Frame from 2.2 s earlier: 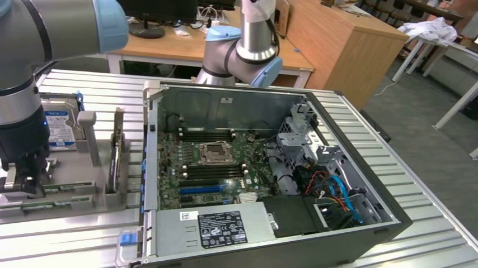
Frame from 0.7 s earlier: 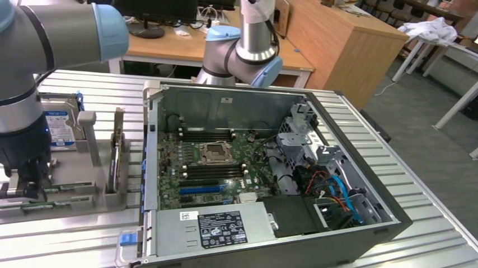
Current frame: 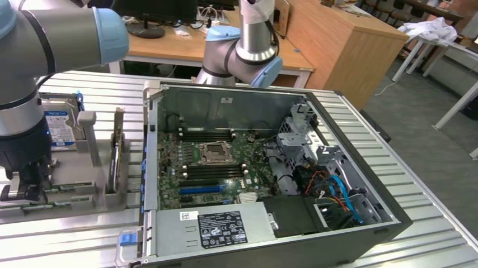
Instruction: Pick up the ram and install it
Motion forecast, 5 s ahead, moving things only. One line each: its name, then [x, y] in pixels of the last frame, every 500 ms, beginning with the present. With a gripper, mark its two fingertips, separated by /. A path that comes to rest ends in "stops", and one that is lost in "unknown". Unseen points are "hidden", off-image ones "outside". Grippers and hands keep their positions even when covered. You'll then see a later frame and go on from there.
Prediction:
gripper: [44, 189]/[40, 202] [45, 191]/[40, 203] [45, 192]/[41, 205] [45, 193]/[41, 206] [46, 194]/[42, 207] [46, 195]/[42, 207] [46, 195]/[42, 207] [48, 195]/[44, 207] [51, 195]/[47, 207] [53, 195]/[50, 207] [56, 195]/[52, 207]

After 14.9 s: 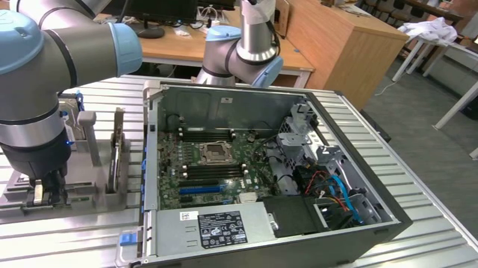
green RAM stick: [44, 204] [44, 204] [44, 204] [44, 203] [43, 202] [42, 201] [41, 200] [40, 197] [40, 195] [39, 192] [37, 190]
gripper: [59, 200]/[59, 202] [59, 201]/[59, 202] [59, 201]/[59, 202] [59, 201]/[59, 202] [59, 200]/[58, 201] [58, 198]/[58, 199] [57, 196]/[57, 197] [56, 194]/[56, 195] [55, 191]/[55, 192] [54, 187]/[54, 188] [53, 184]/[52, 185]

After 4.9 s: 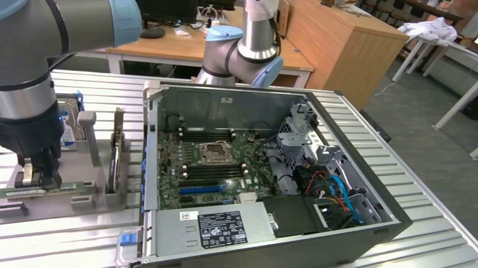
green RAM stick: [37, 191] [36, 187] [34, 183] [33, 179] [31, 175] [29, 170] [28, 165] [26, 161] [24, 156] [22, 152] [21, 148]
gripper: [53, 185]/[53, 186] [51, 181]/[51, 182] [50, 177]/[50, 178] [48, 173]/[48, 174] [47, 169]/[46, 170] [45, 164]/[45, 165] [43, 160]/[43, 161] [41, 155]/[41, 155] [39, 150]/[39, 151] [38, 146]/[38, 147] [36, 142]/[36, 143]

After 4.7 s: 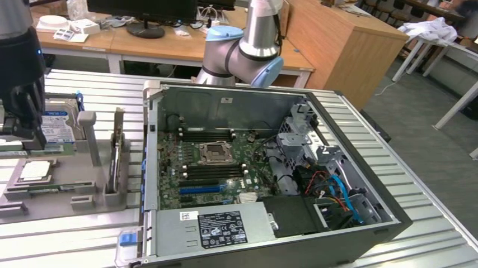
green RAM stick: [22, 150] [20, 146] [19, 142] [17, 138] [16, 135] [15, 132] [14, 130] [13, 128] stops
gripper: [37, 145]/[37, 145] [35, 140]/[35, 141] [34, 136]/[33, 137] [32, 132]/[32, 133] [31, 128]/[31, 129] [30, 125]/[29, 126] [29, 122]/[28, 123] [28, 120]/[27, 121] stops

